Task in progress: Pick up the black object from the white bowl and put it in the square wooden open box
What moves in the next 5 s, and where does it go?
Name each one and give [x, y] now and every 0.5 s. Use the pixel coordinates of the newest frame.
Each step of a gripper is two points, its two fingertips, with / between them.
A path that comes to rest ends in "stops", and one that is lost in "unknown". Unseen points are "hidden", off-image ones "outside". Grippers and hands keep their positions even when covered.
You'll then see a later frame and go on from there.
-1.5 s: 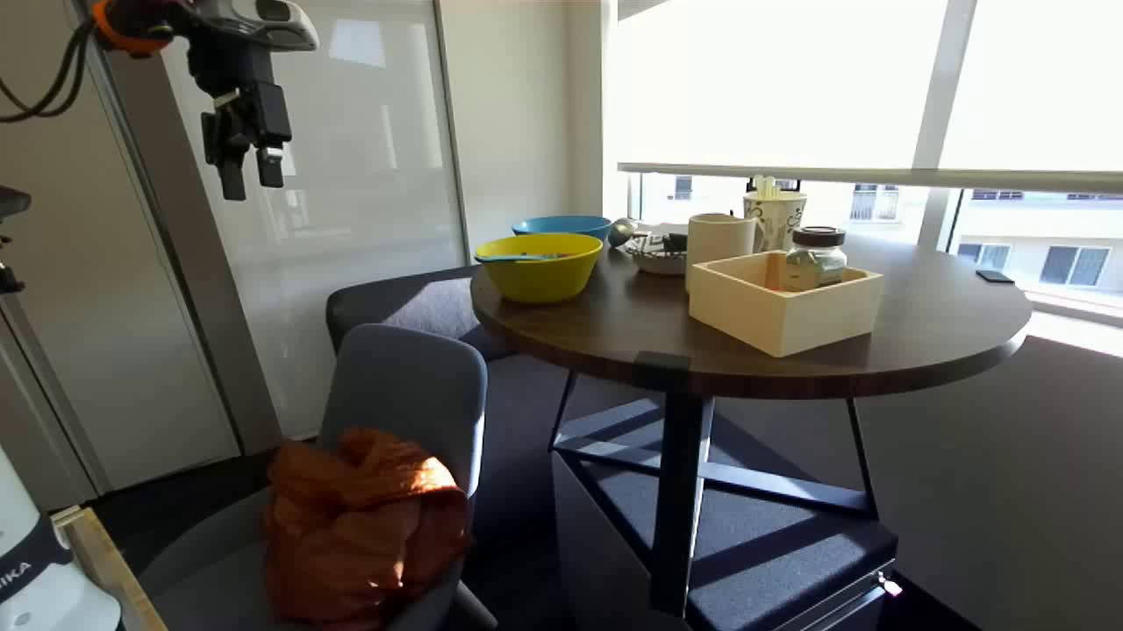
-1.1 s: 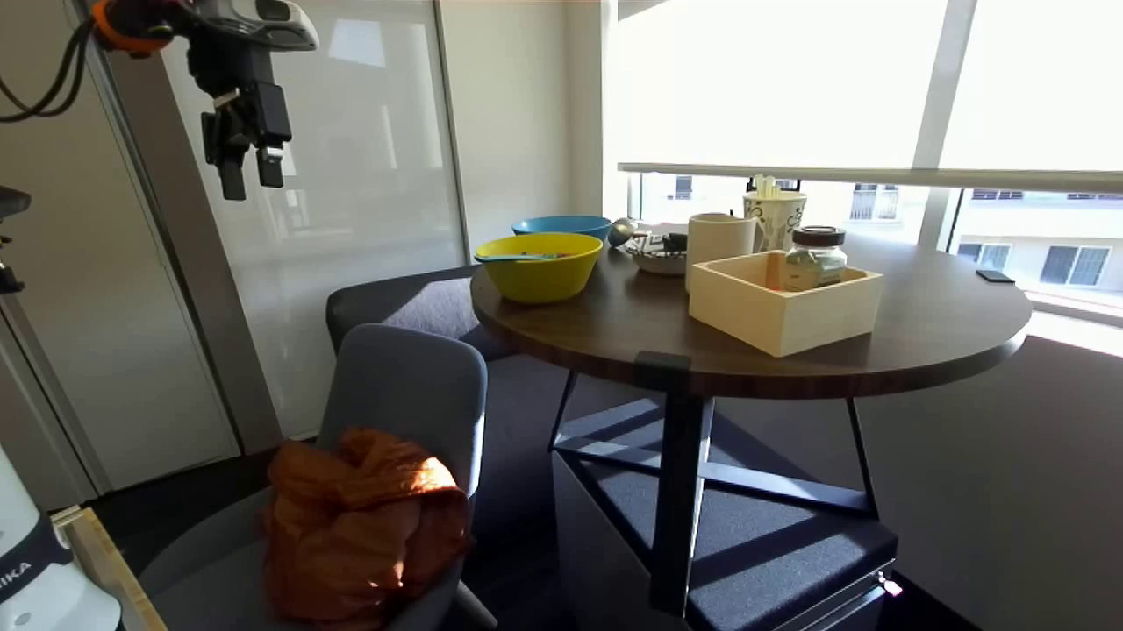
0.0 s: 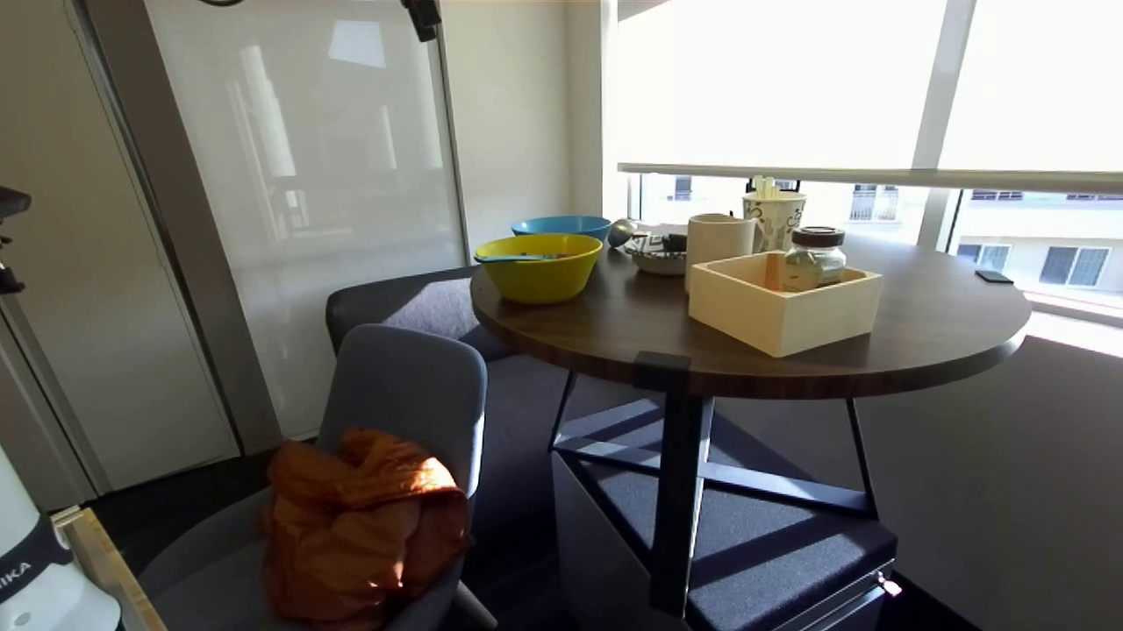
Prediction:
black object: [676, 249] [676, 249] [676, 249] [676, 249] [676, 249] [676, 249] [676, 249] [676, 249] [676, 247] [668, 227] [677, 166]
gripper: [435, 22]/[433, 38] [461, 11]/[460, 25] [481, 28]/[484, 41] [605, 108]/[603, 110] [637, 151]/[630, 154] [674, 172]/[661, 171] [686, 232]/[667, 219] [683, 244]/[667, 232] [684, 250]/[674, 244] [666, 231]/[664, 229] [669, 170]/[666, 169]

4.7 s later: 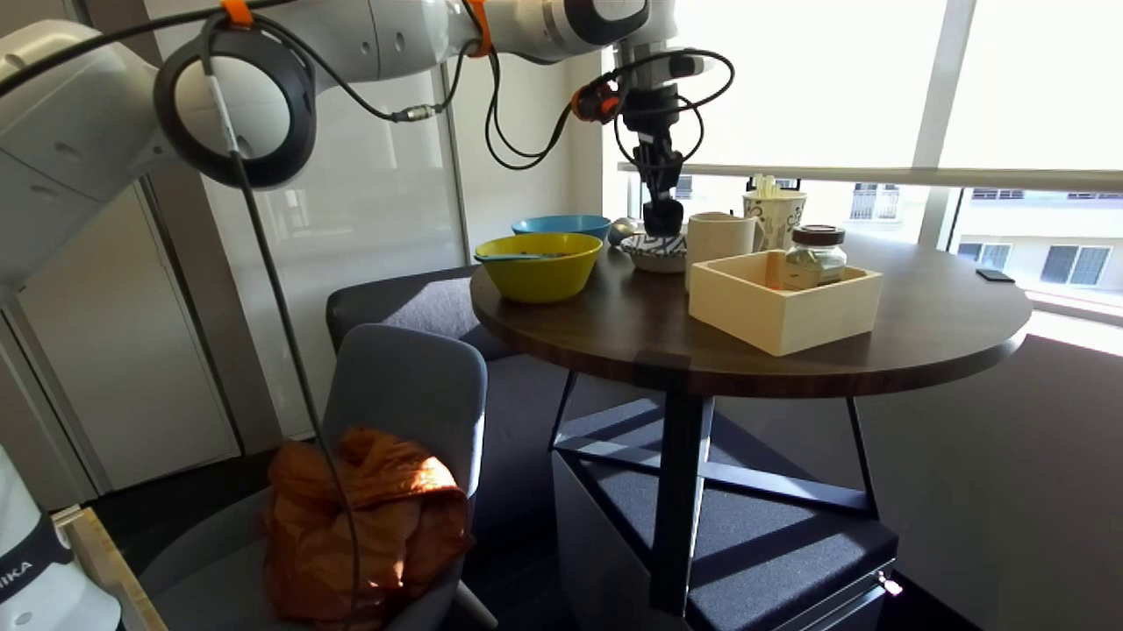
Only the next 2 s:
black object: [663, 216] [690, 124] [733, 143] [774, 169] [755, 178]
gripper: [662, 213]/[659, 212] [688, 121]/[686, 120] [762, 128]/[761, 126] [773, 166]/[771, 162] [751, 173]/[749, 172]

